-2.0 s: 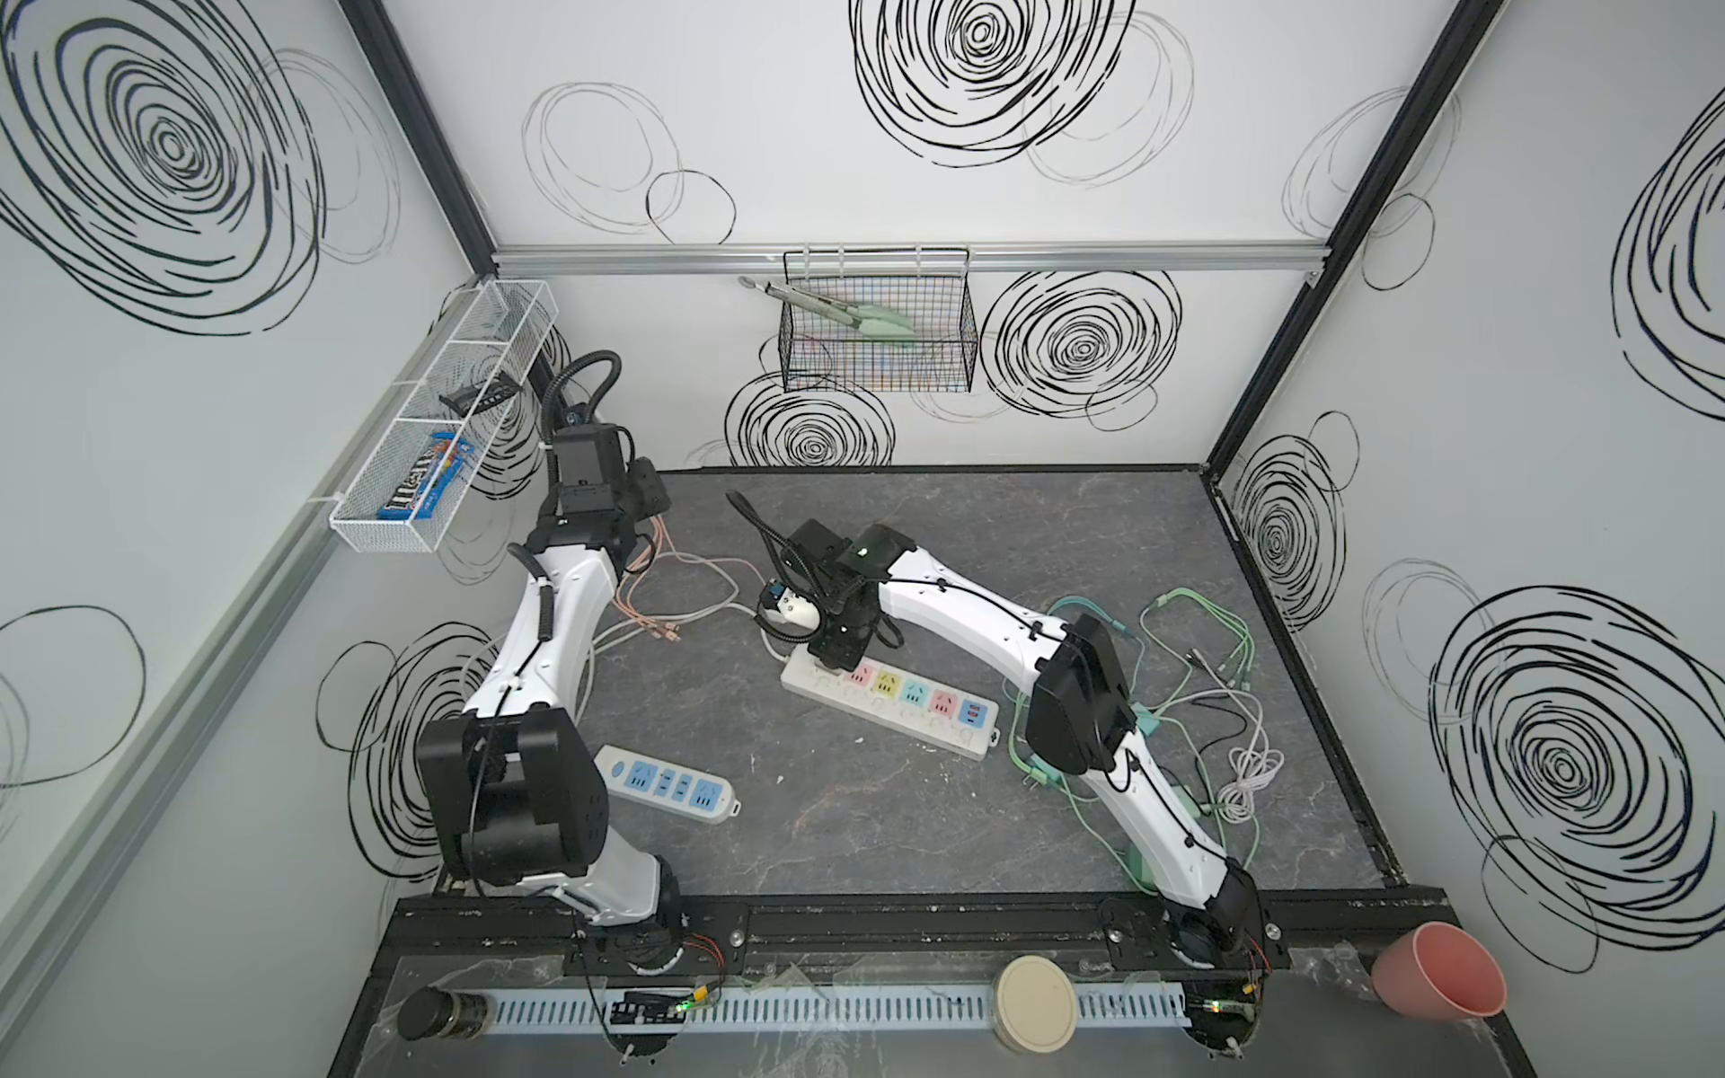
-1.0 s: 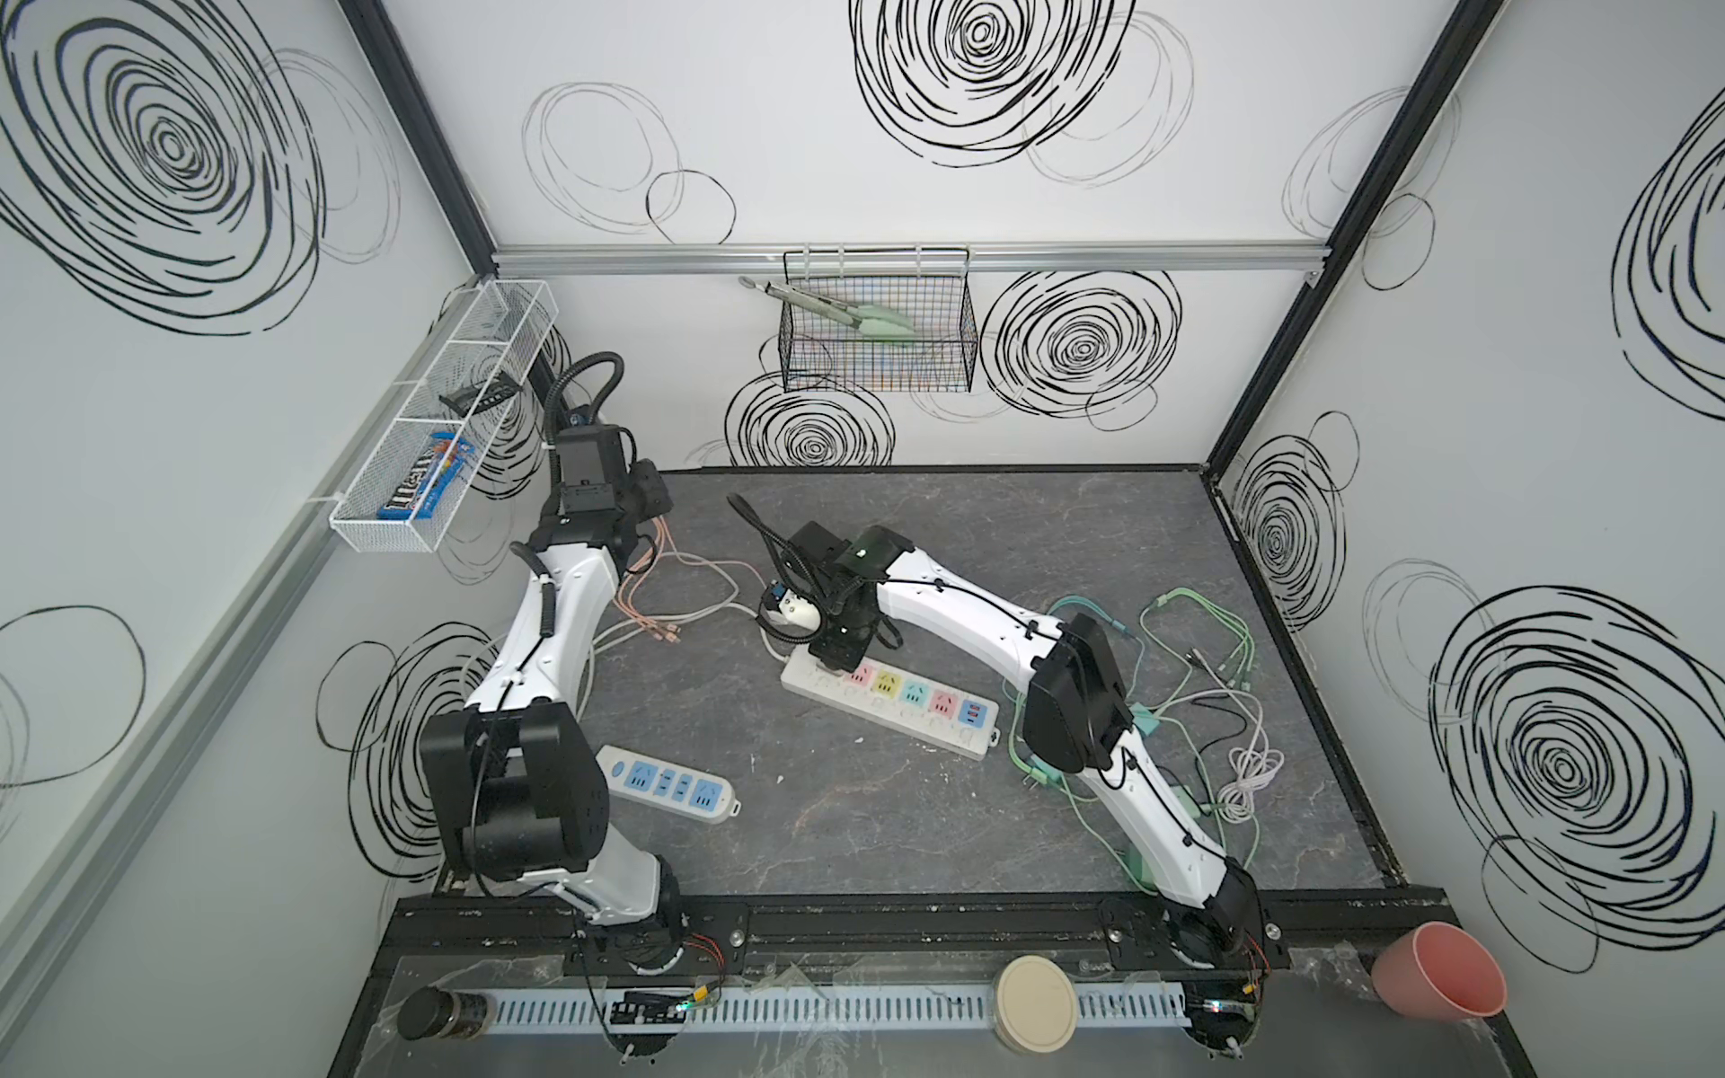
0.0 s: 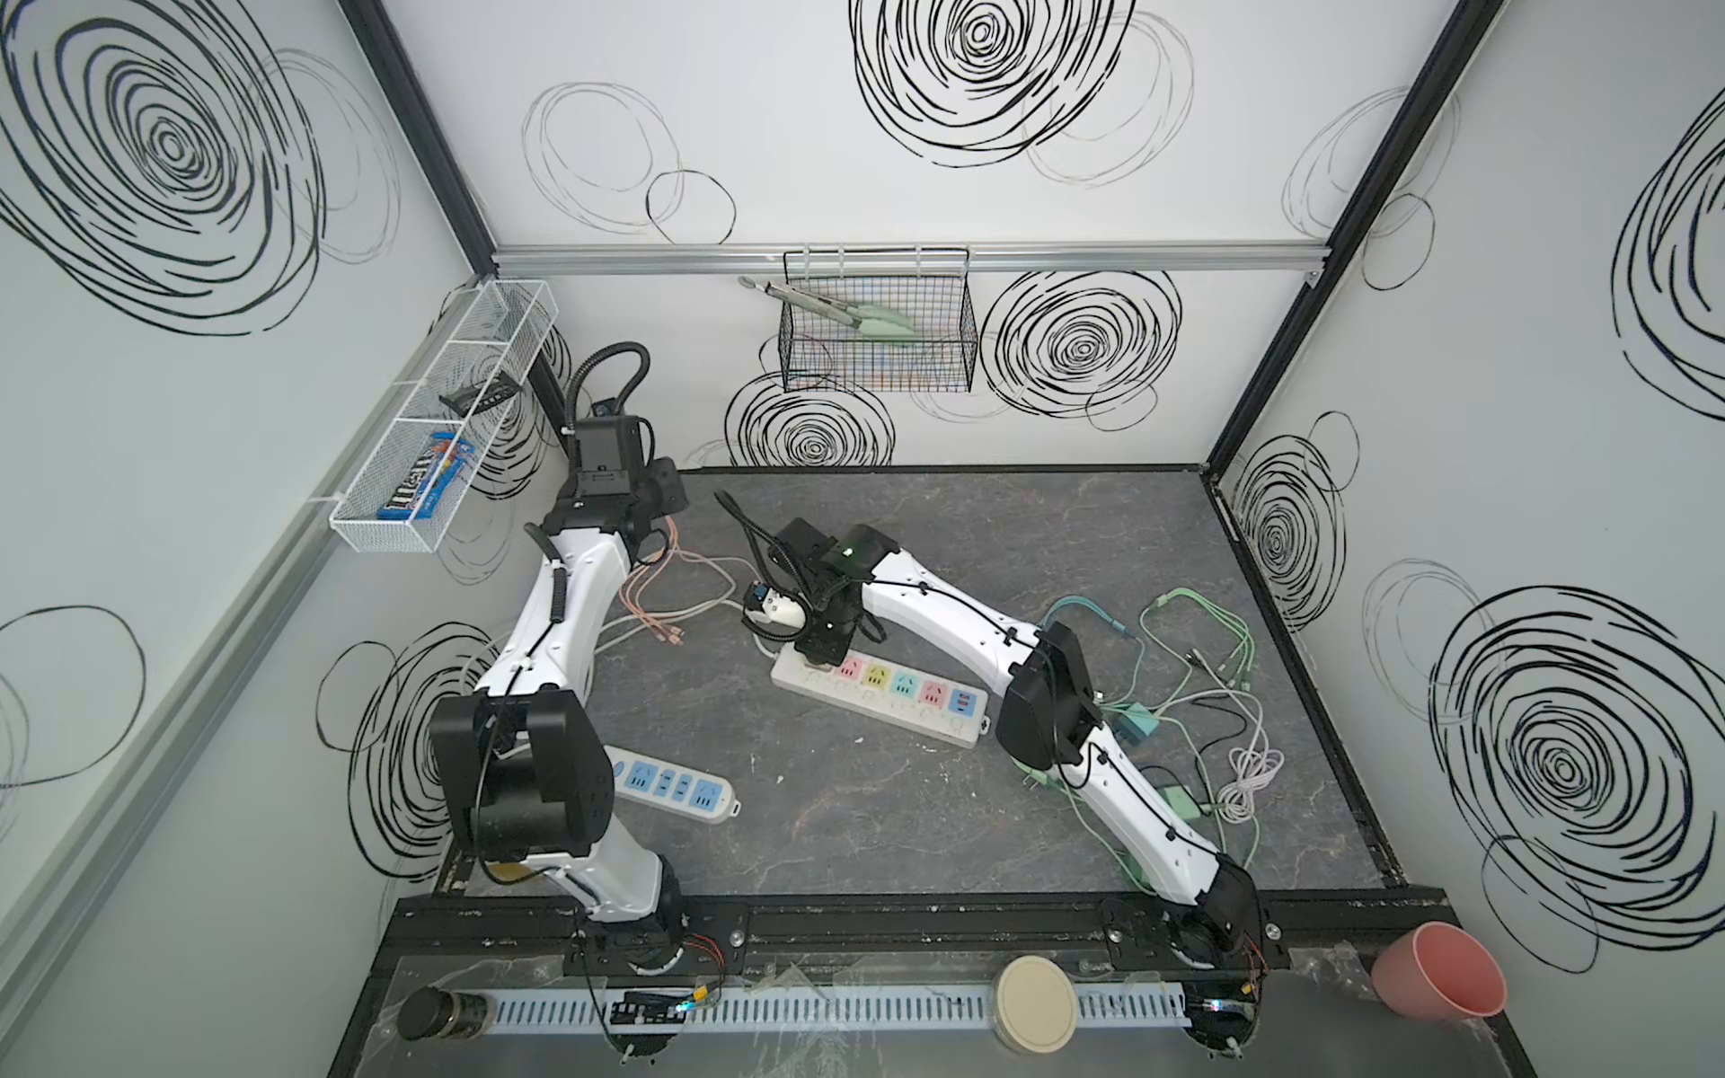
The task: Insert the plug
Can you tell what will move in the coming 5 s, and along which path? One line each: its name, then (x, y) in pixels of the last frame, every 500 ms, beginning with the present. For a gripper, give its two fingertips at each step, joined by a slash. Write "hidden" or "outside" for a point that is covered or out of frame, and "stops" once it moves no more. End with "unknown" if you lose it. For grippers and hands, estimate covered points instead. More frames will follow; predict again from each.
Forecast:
robot's left gripper: (651, 482)/(654, 481) (687, 436)/(690, 435) (732, 408)/(736, 407) (725, 461)/(760, 451) (670, 451)/(730, 434) (730, 471)/(799, 460) (770, 548)/(837, 541) (760, 591)/(826, 586) (762, 593)/(828, 588) (786, 598)/(853, 603) (832, 603)/(895, 619)
robot's right gripper: (819, 661)/(825, 647) (819, 655)/(848, 605) (914, 723)/(945, 666) (936, 744)/(958, 681) (944, 696)/(965, 636) (971, 647)/(1025, 606) (991, 725)/(1039, 711) (994, 768)/(1031, 755) (1021, 768)/(1029, 765) (1022, 648)/(1024, 648) (1011, 558)/(1013, 557)

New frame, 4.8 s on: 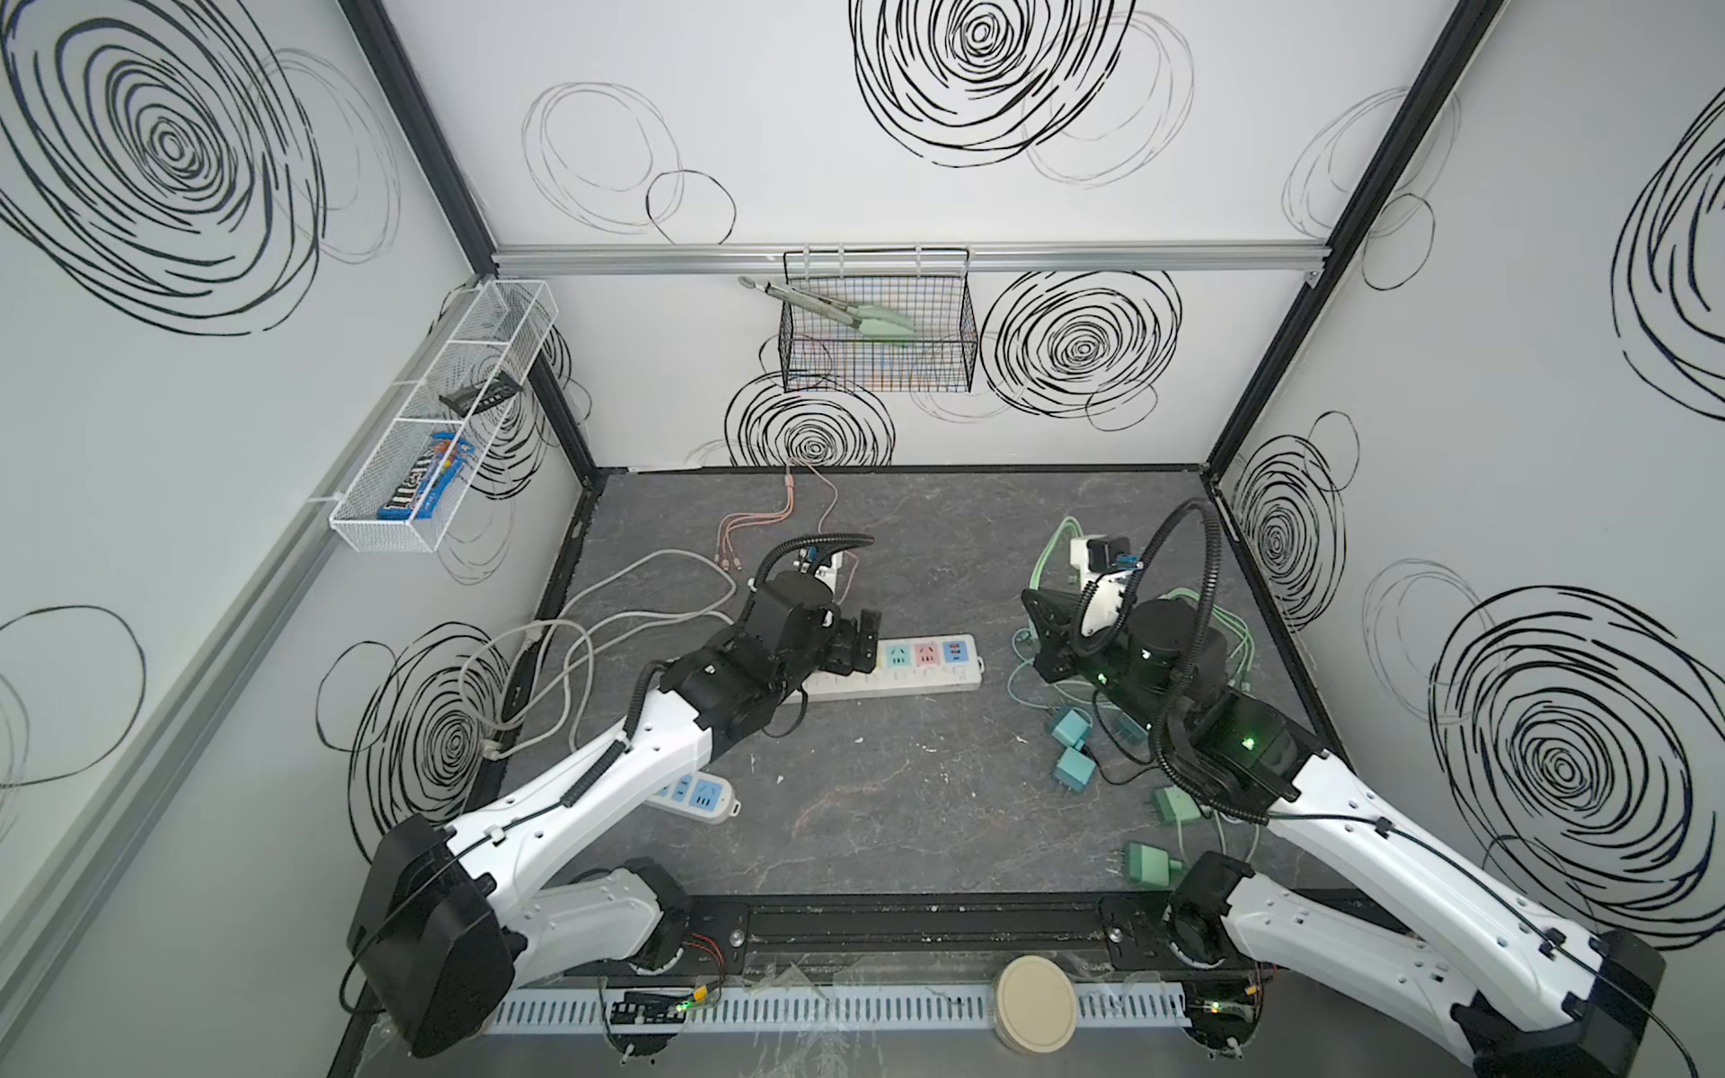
green plug with cable: (1175, 803) (1172, 799) (1147, 769) (1120, 743) (1109, 743) (1108, 744) hidden hidden hidden hidden (1023, 674)
teal plug with teal cable: (1070, 728) (1070, 728) (1070, 728) (1070, 728) (1070, 728) (1070, 728) hidden hidden hidden (1055, 724) (1032, 722)
robot's left gripper: (812, 603)/(877, 615) (837, 611)/(898, 626) (843, 606)/(902, 624) (925, 594)/(975, 624) (956, 534)/(982, 539) (924, 526)/(925, 526) (904, 492)/(905, 492) (887, 490)/(888, 490) (875, 489)/(875, 489) (867, 483)/(868, 483) (817, 442)/(818, 442)
robot's right gripper: (1025, 594)/(1027, 593) (987, 474)/(989, 473) (920, 326)/(923, 324) (871, 191)/(873, 189) (919, 282)/(921, 281) (1083, 393)/(1087, 393) (1052, 615)/(1104, 620) (1054, 699)/(1110, 708) (1049, 729)/(1089, 743) (1049, 758)/(1090, 774) (1045, 742)/(1091, 758)

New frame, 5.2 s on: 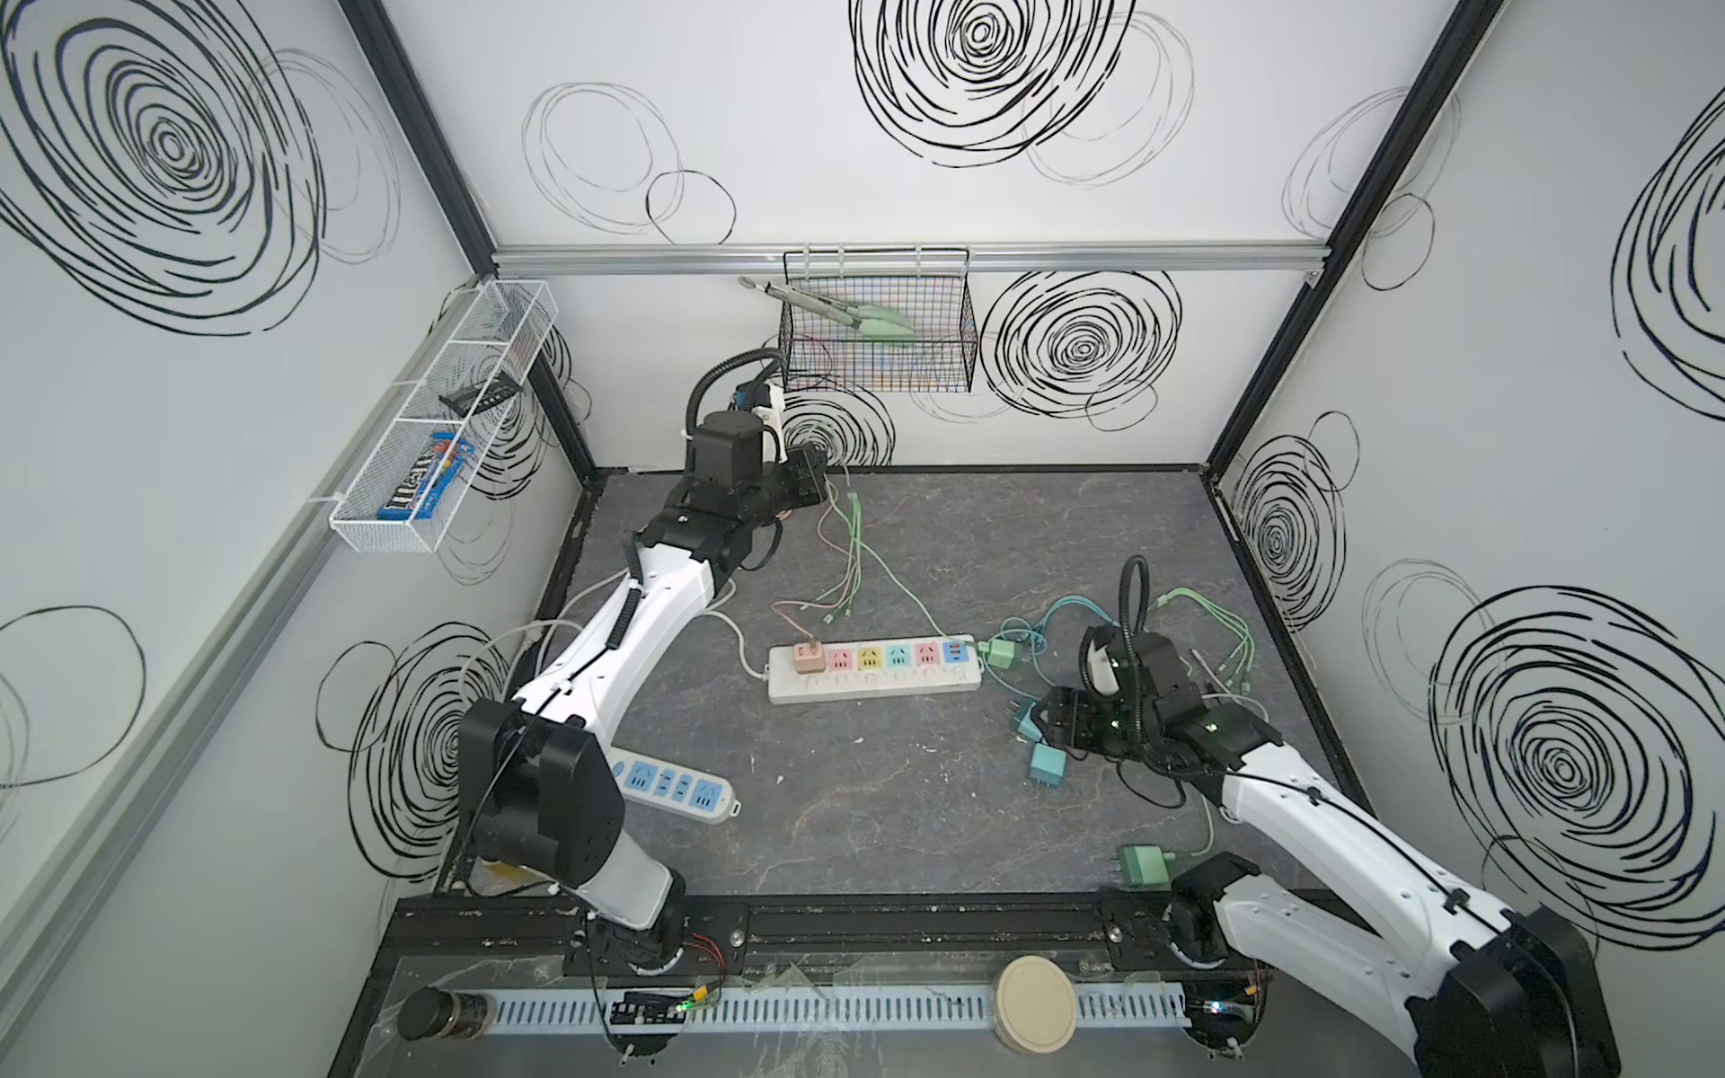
green plug with cable: (997, 652) (997, 652) hidden hidden hidden (981, 606) (956, 621) (941, 633) (936, 642) stops
robot's left gripper: (823, 456)/(824, 456) (828, 458)/(829, 458) (829, 464)/(830, 464) (828, 468)/(829, 468) (829, 471)/(830, 471) (822, 389)/(823, 389) (869, 389)/(871, 390) (789, 516)/(848, 522) (873, 575)/(905, 638) (913, 598)/(917, 671) (927, 631)/(926, 672)
robot's right gripper: (1031, 715)/(1076, 724) (1004, 692)/(1046, 687) (992, 673)/(1023, 645) (999, 662)/(1021, 630) (1005, 665)/(1012, 652) (991, 628)/(999, 614) (955, 620)/(966, 610) (939, 662)/(947, 652) (933, 668)/(937, 653) stops

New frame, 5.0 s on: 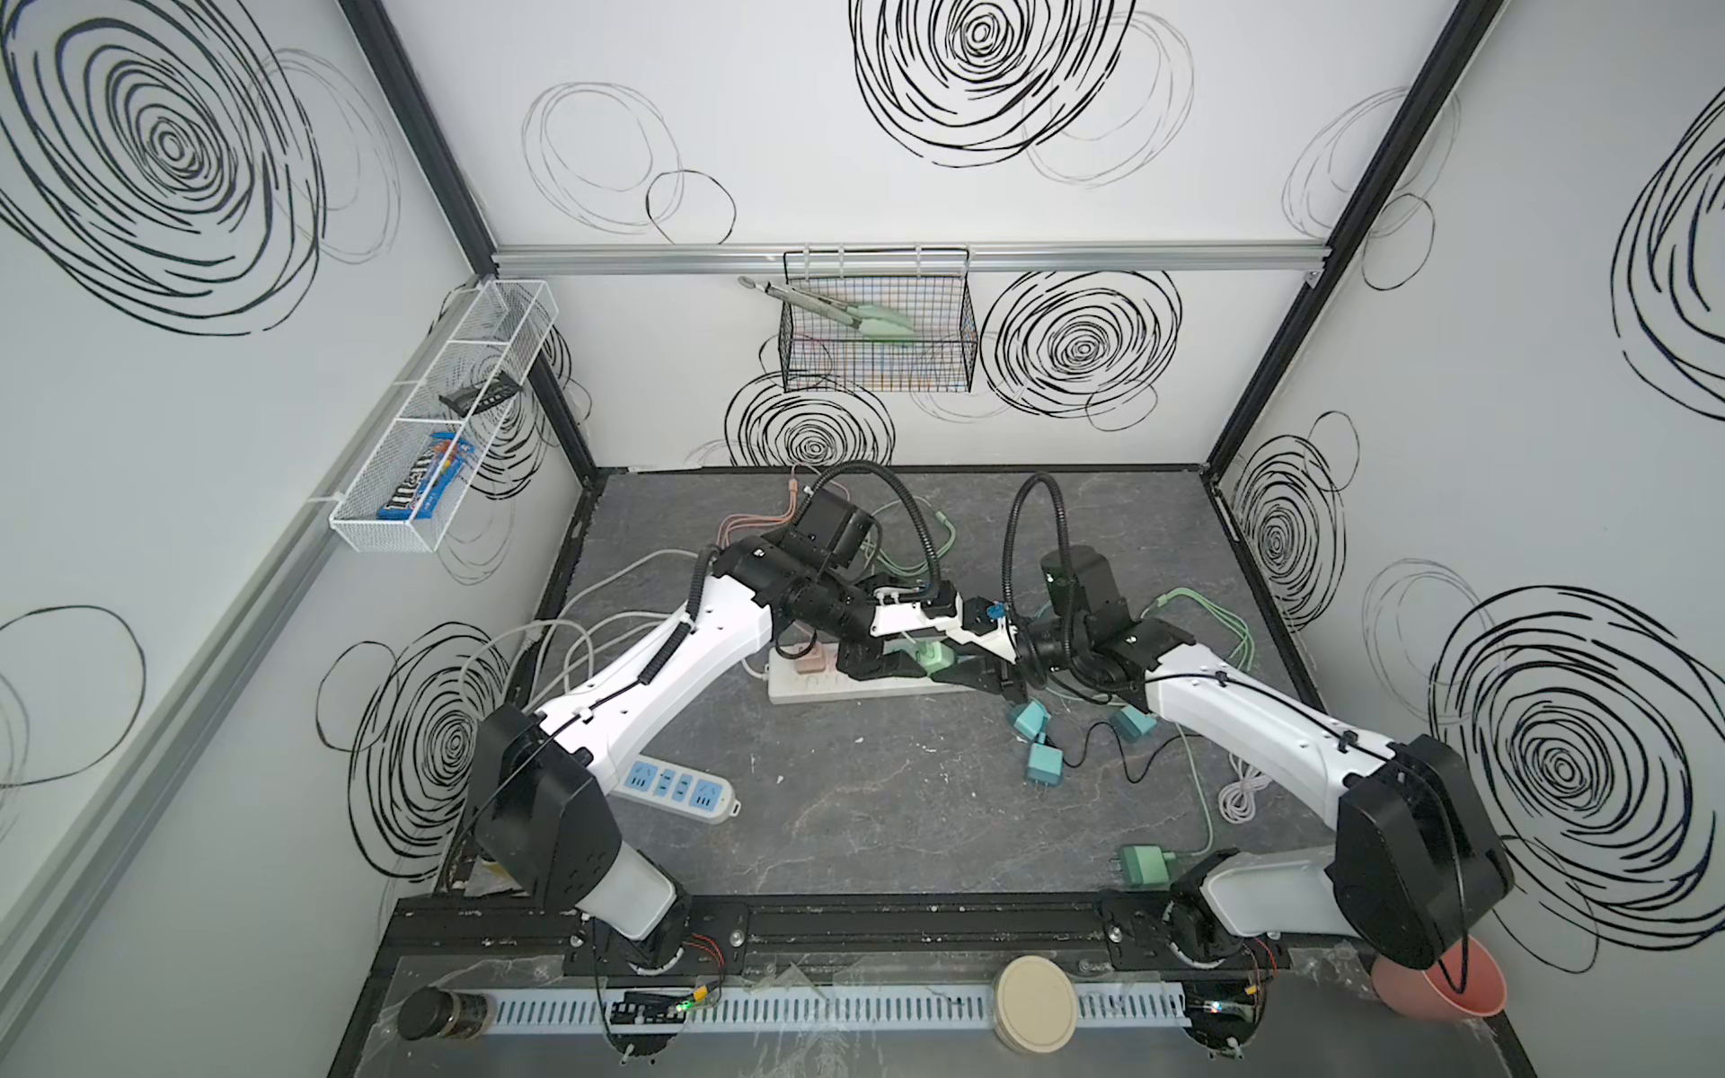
green plug with cable: (930, 655) (932, 651) (924, 630) (871, 593) hidden hidden hidden hidden hidden hidden hidden
robot's left gripper: (927, 629)/(925, 673) (932, 645)/(931, 664) (921, 618)/(921, 637) (864, 585)/(866, 603) (869, 629)/(868, 645) (874, 455)/(876, 473) (817, 525)/(821, 540) (865, 585)/(865, 602) (852, 634)/(851, 651) stops
robot's right gripper: (933, 676)/(932, 656) (929, 675)/(929, 655) (928, 688)/(935, 621) (981, 641)/(1028, 604) (1000, 627)/(1052, 602) (985, 623)/(1031, 601) (987, 620)/(1034, 597) (988, 624)/(1036, 602) stops

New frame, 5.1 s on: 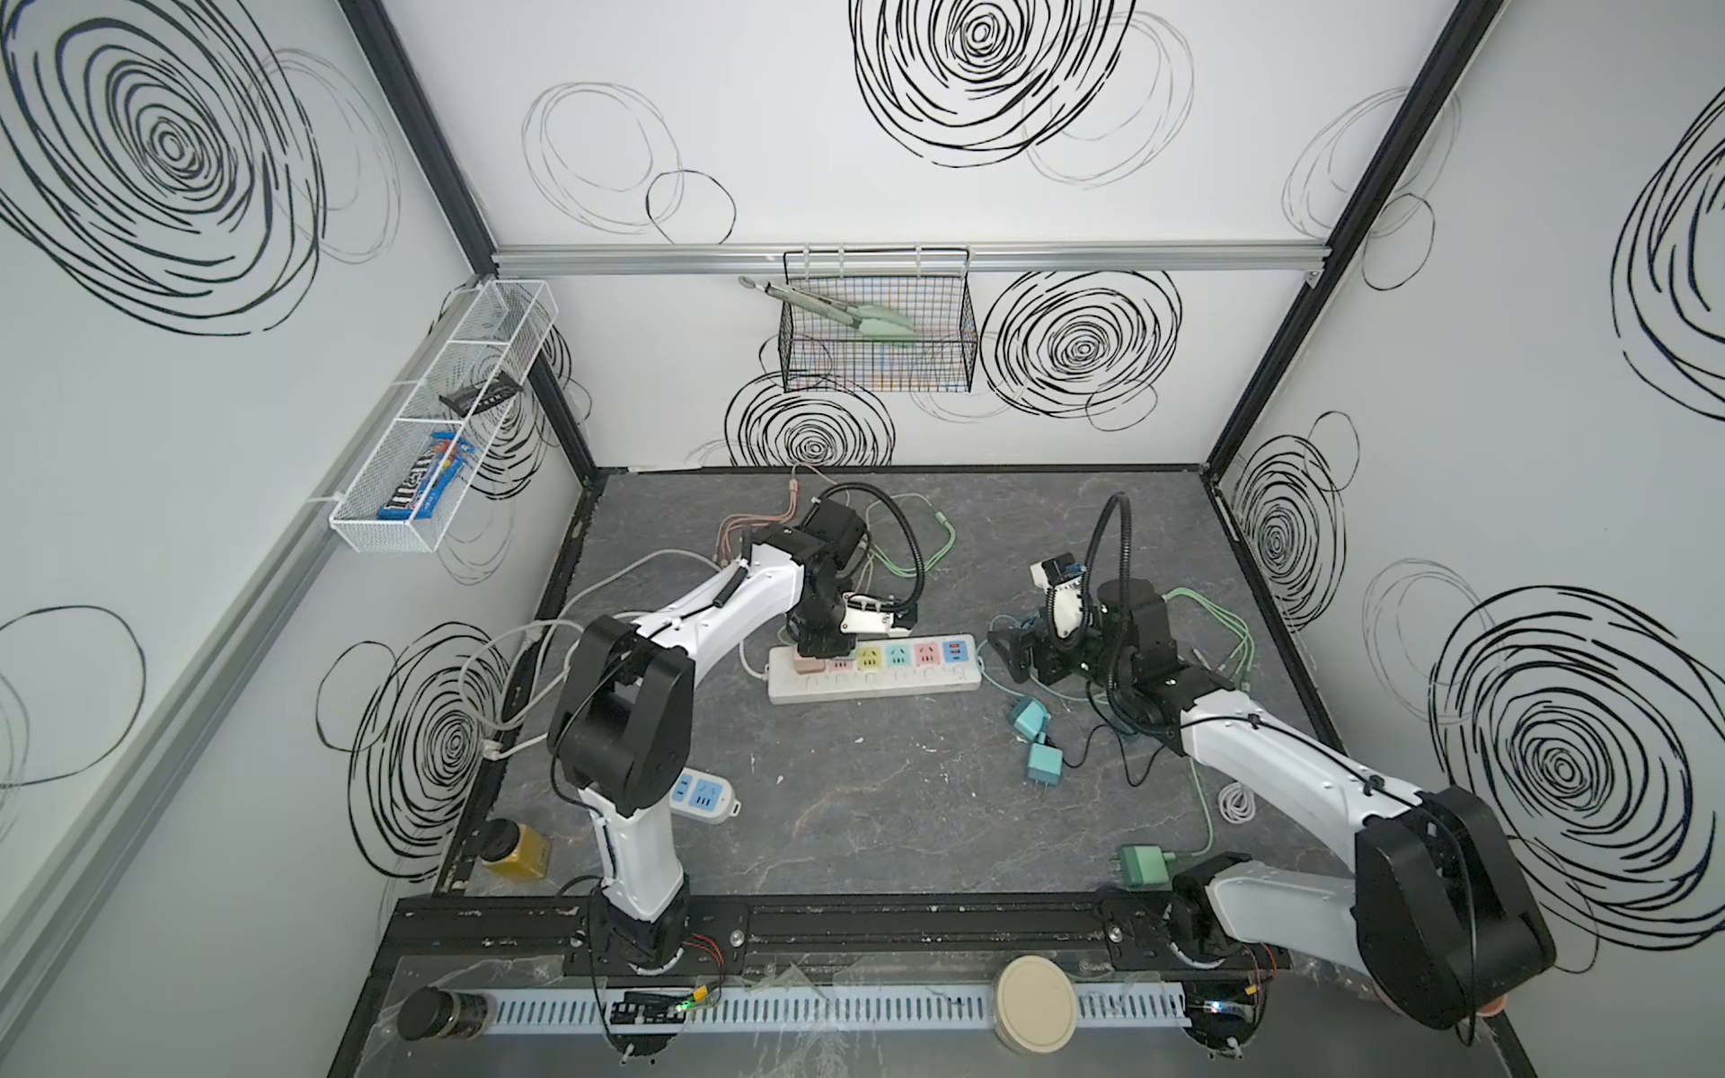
robot's left gripper: (847, 637)/(846, 653) (845, 643)/(844, 659) (842, 646)/(842, 661) (842, 641)/(842, 661) (853, 580)/(852, 642) (868, 511)/(903, 572) (855, 536)/(918, 567) (798, 564)/(866, 574) (784, 563)/(851, 569) (789, 576)/(854, 583) (790, 575)/(856, 583)
robot's right gripper: (989, 636)/(1037, 613) (989, 636)/(1038, 613) (990, 637)/(1038, 613) (992, 638)/(1040, 615) (1003, 634)/(1054, 613) (1023, 655)/(1075, 659) (1017, 725)/(1073, 740) (1012, 764)/(1068, 771) (986, 743)/(1025, 742) (1013, 737)/(1060, 740) (1002, 718)/(1057, 720)

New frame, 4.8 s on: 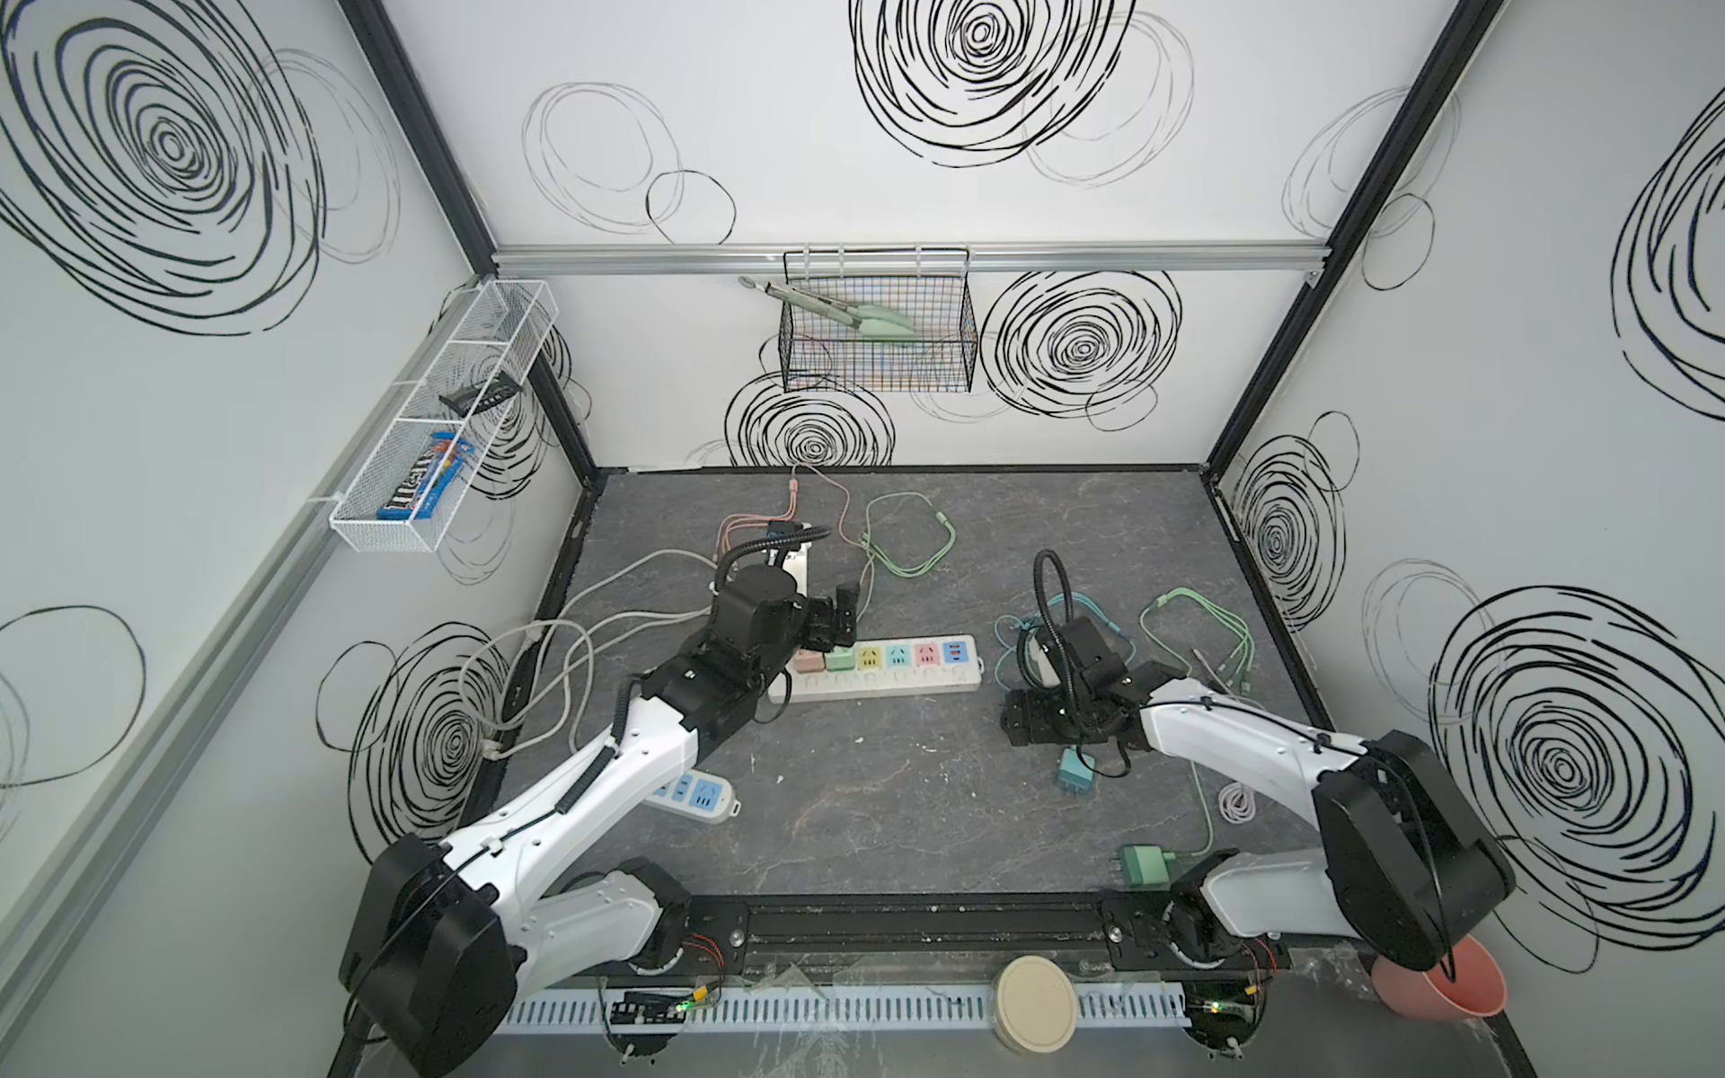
teal plug with teal cable: hidden hidden (1024, 709) (1024, 709) (1013, 693) (996, 661) (988, 641) (990, 639) (983, 642) (971, 652) (965, 658)
robot's left gripper: (789, 577)/(855, 584) (787, 578)/(853, 585) (786, 578)/(851, 584) (786, 577)/(851, 584) (841, 568)/(900, 589) (933, 586)/(976, 632) (951, 643)/(979, 678) (898, 617)/(931, 647) (957, 663)/(983, 692) (962, 631)/(982, 657) (962, 655)/(978, 676)
robot's right gripper: (1004, 723)/(1055, 722) (1001, 712)/(1057, 716) (1043, 756)/(1103, 768) (1060, 777)/(1093, 784) (1020, 725)/(1048, 722) (979, 678)/(1002, 656) (974, 672)/(995, 645) (986, 659)/(1009, 635) (976, 667)/(998, 640) (970, 683)/(988, 653) (966, 684)/(983, 653)

